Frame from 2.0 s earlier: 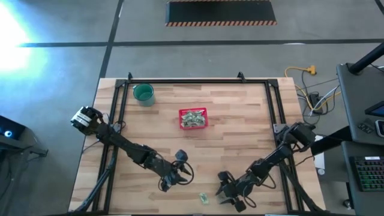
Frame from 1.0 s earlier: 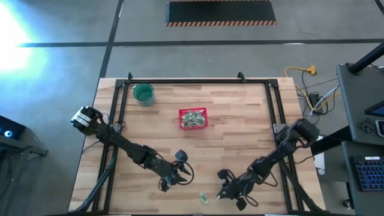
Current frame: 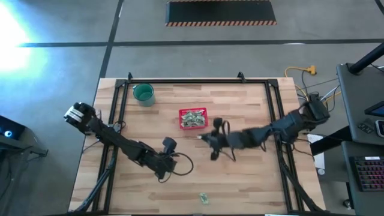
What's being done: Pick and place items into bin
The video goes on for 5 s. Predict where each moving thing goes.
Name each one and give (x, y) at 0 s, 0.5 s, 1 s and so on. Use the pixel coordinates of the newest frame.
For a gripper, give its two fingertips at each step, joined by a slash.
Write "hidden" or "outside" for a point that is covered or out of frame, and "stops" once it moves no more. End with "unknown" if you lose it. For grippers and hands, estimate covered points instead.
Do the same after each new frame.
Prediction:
small green packet: (199, 137) (197, 115) (196, 116) stops
robot's right gripper: (199, 136)/(199, 136) (197, 116)/(197, 116) (196, 116)/(197, 114) (203, 133)/(202, 127) (220, 178)/(216, 173) (210, 188)/(206, 183) (208, 192)/(203, 185) (207, 195)/(202, 187) (208, 197)/(202, 190) stops

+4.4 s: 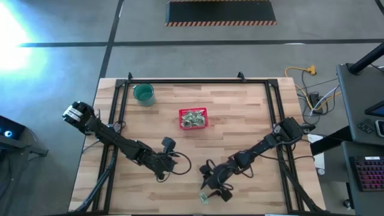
small green packet: (204, 198) (204, 198) (204, 198) (204, 198) (204, 198) (204, 198) (203, 198) (203, 196) (203, 194) (197, 170) (196, 146)
robot's left gripper: (179, 156)/(178, 161) (179, 156)/(178, 161) (179, 156)/(178, 161) (179, 156)/(178, 161) (179, 156)/(178, 161) (179, 156)/(178, 161) (179, 156)/(178, 161) (179, 156)/(178, 161) (179, 156)/(178, 161) (178, 152)/(177, 157) (172, 146)/(172, 152)
robot's right gripper: (207, 198)/(201, 190) (207, 199)/(202, 192) (206, 199)/(201, 191) (205, 200)/(200, 193) (205, 202)/(199, 195) (205, 202)/(199, 194) (204, 199)/(200, 194) (202, 198)/(201, 196) (202, 193)/(202, 193) (196, 168)/(196, 168) (192, 133)/(192, 133)

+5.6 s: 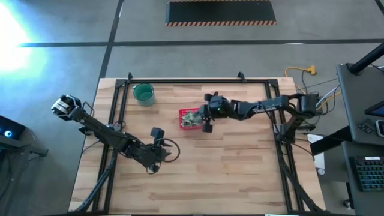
robot's left gripper: (172, 146)/(171, 152) (172, 146)/(171, 152) (172, 146)/(172, 152) (174, 137)/(175, 143) (164, 126)/(165, 132) (151, 118)/(153, 124) (147, 117)/(149, 122) (145, 116)/(147, 121) (141, 112)/(142, 117) (142, 136)/(141, 143) (156, 132)/(155, 139)
robot's right gripper: (194, 115)/(194, 114) (194, 113)/(194, 113) (193, 113)/(194, 108) (205, 115)/(206, 109) (228, 118)/(228, 113) (236, 124)/(236, 119) (240, 128)/(240, 122) (246, 128)/(245, 122) (249, 129)/(248, 124) stops

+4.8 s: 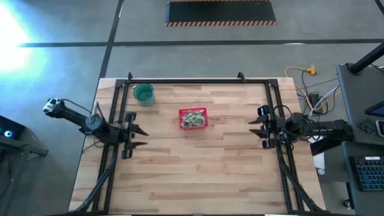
robot's left gripper: (151, 137)/(150, 144) (153, 128)/(152, 134) (145, 125)/(144, 132) (146, 122)/(146, 128) (150, 125)/(149, 131) (151, 127)/(151, 133) stops

